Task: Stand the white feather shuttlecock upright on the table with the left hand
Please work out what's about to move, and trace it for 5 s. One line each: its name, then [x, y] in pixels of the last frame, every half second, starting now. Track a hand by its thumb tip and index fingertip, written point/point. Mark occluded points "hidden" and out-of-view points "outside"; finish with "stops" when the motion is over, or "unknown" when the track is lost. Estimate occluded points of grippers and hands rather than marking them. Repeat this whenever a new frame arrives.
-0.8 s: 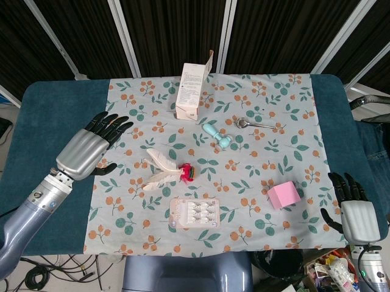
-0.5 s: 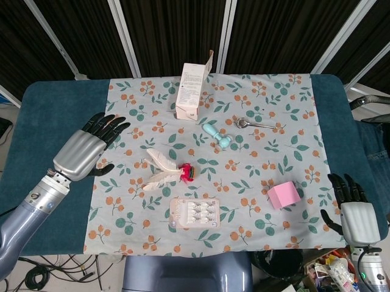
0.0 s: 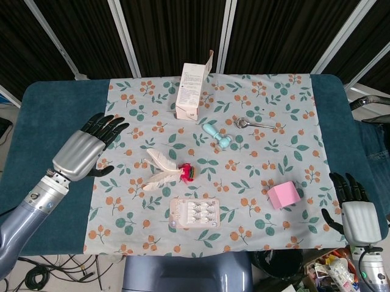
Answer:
white feather shuttlecock with red base: [169, 171] [169, 171] [169, 171] [169, 171] [169, 171] [169, 171] [169, 171] [169, 171] [169, 171] [166, 168] [160, 160]
left hand: [113, 167]/[129, 125] [116, 168]/[132, 126] [92, 184]/[108, 151] [110, 191]/[124, 166] [129, 188]/[142, 168] [147, 185]/[158, 171] [154, 184]/[161, 175] [155, 182]/[160, 176] [152, 182]/[156, 176] [152, 174]/[155, 170] [155, 162]/[158, 159]
right hand: [323, 209]/[330, 173] [324, 209]/[331, 173] [324, 209]/[331, 173] [325, 208]/[332, 173] [326, 207]/[334, 172] [328, 207]/[337, 172] stops

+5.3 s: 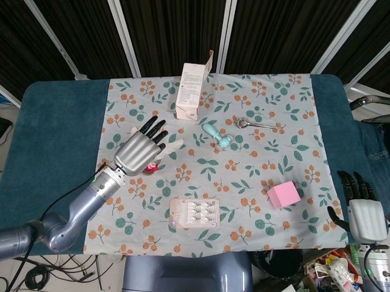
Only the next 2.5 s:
white feather shuttlecock with red base: [154, 151] [168, 152] [175, 157] [182, 164] [190, 167] [190, 167]
left hand: [159, 153]/[162, 150] [177, 151]/[181, 148] [182, 155]/[185, 151] [182, 158]/[193, 146] [164, 153]/[185, 126] [138, 146]/[158, 111]

